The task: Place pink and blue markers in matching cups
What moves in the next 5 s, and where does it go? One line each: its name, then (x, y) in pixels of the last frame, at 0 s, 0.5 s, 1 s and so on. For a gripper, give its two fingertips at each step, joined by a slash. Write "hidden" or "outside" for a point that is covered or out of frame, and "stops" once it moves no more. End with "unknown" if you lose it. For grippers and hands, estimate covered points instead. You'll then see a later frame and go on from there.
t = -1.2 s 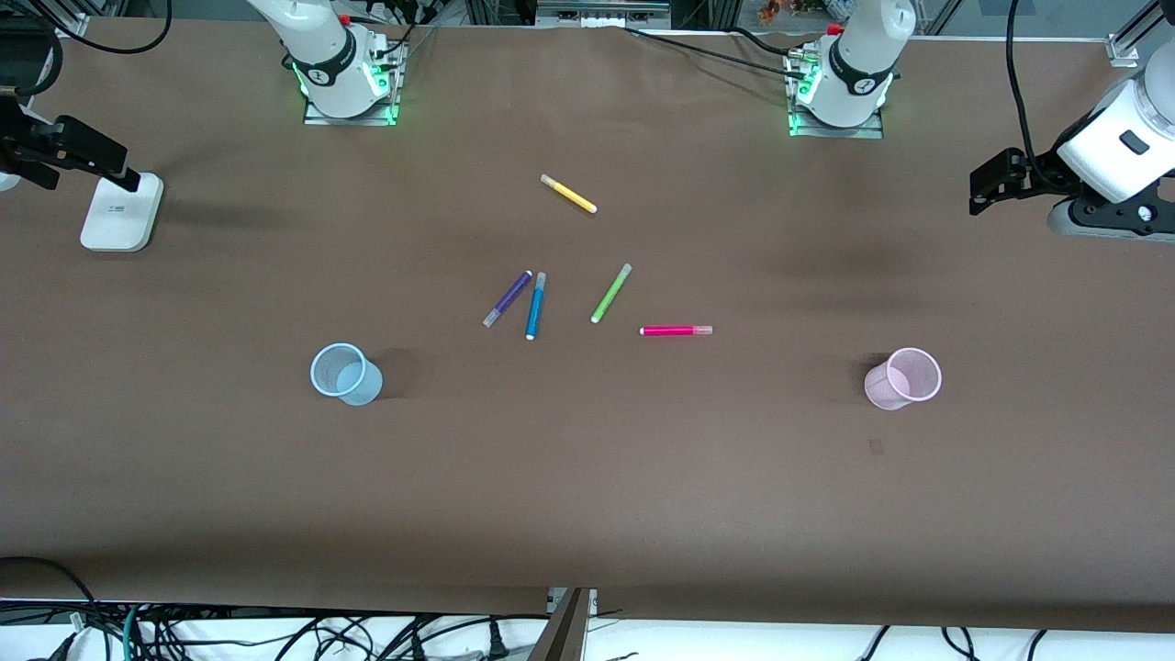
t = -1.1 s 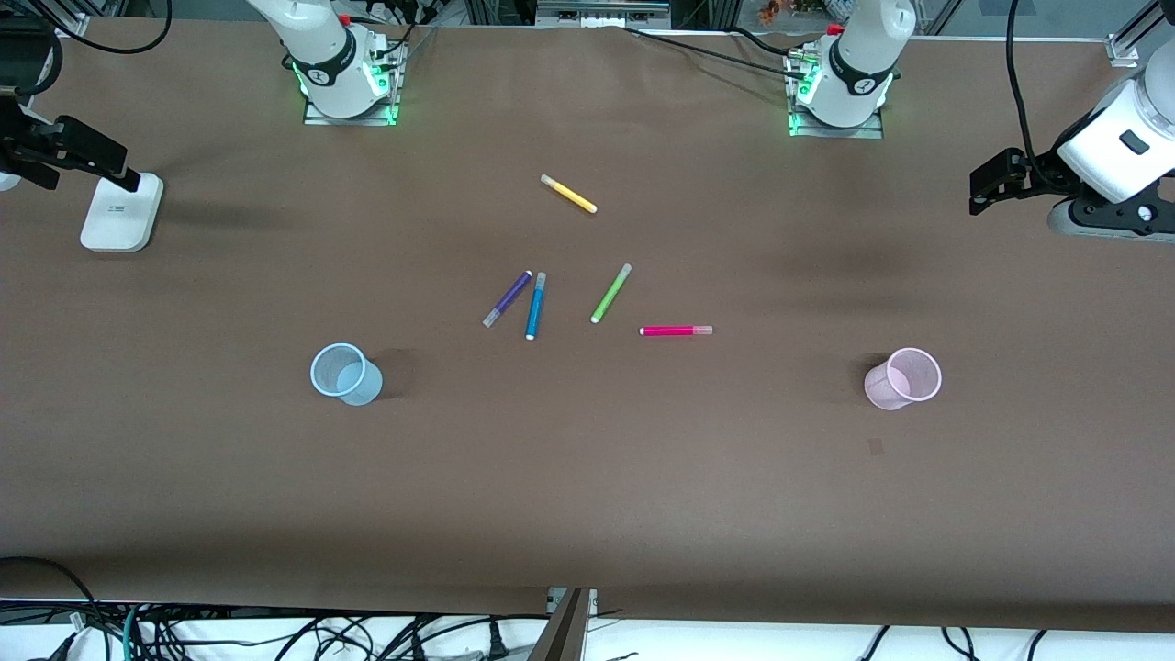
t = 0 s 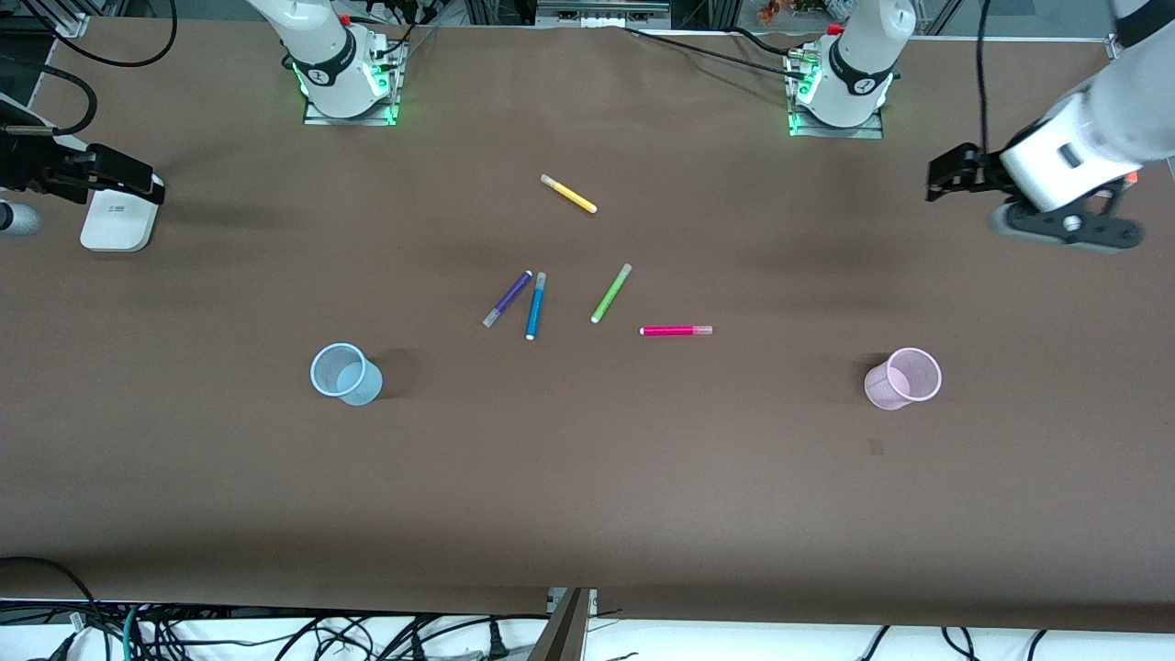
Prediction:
blue marker: (536, 307) (536, 307) (536, 307) (536, 307) (536, 307) (536, 307) (537, 306) (537, 305) (517, 308) (416, 308) (346, 319)
pink marker: (676, 330) (676, 330) (676, 330) (676, 330) (676, 333) (685, 342) (725, 341) (782, 338) hidden hidden hidden
robot's left gripper: (930, 194)/(1000, 207) (834, 261)/(882, 298) (730, 308)/(761, 351) (700, 306)/(722, 346) (691, 312)/(708, 347) (704, 333)/(707, 341) (749, 326)/(752, 334) (828, 317)/(833, 326) (964, 310)/(970, 320) (1007, 337)/(1013, 347) (983, 346)/(988, 356)
robot's right gripper: (88, 197)/(159, 197) (166, 221)/(234, 223) (303, 265)/(363, 272) (434, 279)/(485, 293) (472, 282)/(519, 302) (506, 294)/(549, 311) (517, 300)/(559, 315) (536, 308)/(553, 313) (515, 312)/(523, 316) (416, 307)/(426, 310) (340, 317)/(346, 323)

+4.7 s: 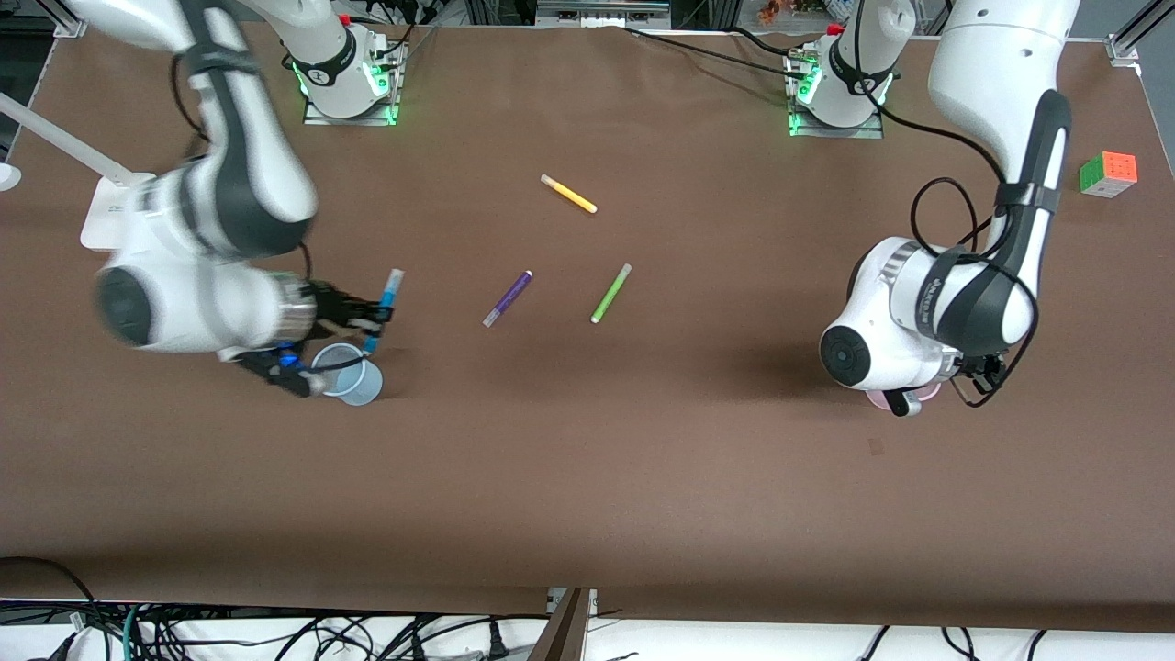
blue marker: (382, 310) (334, 323) (331, 334) (342, 354) (349, 367) stops
robot's left gripper: (998, 341)/(1004, 351) (975, 341)/(986, 362) (947, 323)/(980, 373) (951, 298)/(1014, 333) (983, 267)/(1063, 280) (1002, 223)/(1078, 229) (992, 218)/(1065, 220) stops
robot's right gripper: (379, 310)/(387, 314) (334, 320)/(338, 326) (334, 328)/(337, 334) (336, 324)/(342, 340) (289, 311)/(304, 342) (163, 248)/(208, 269) (50, 180)/(129, 181) (70, 190)/(147, 190) (71, 190)/(149, 190) (83, 179)/(159, 178) (85, 141)/(161, 140)

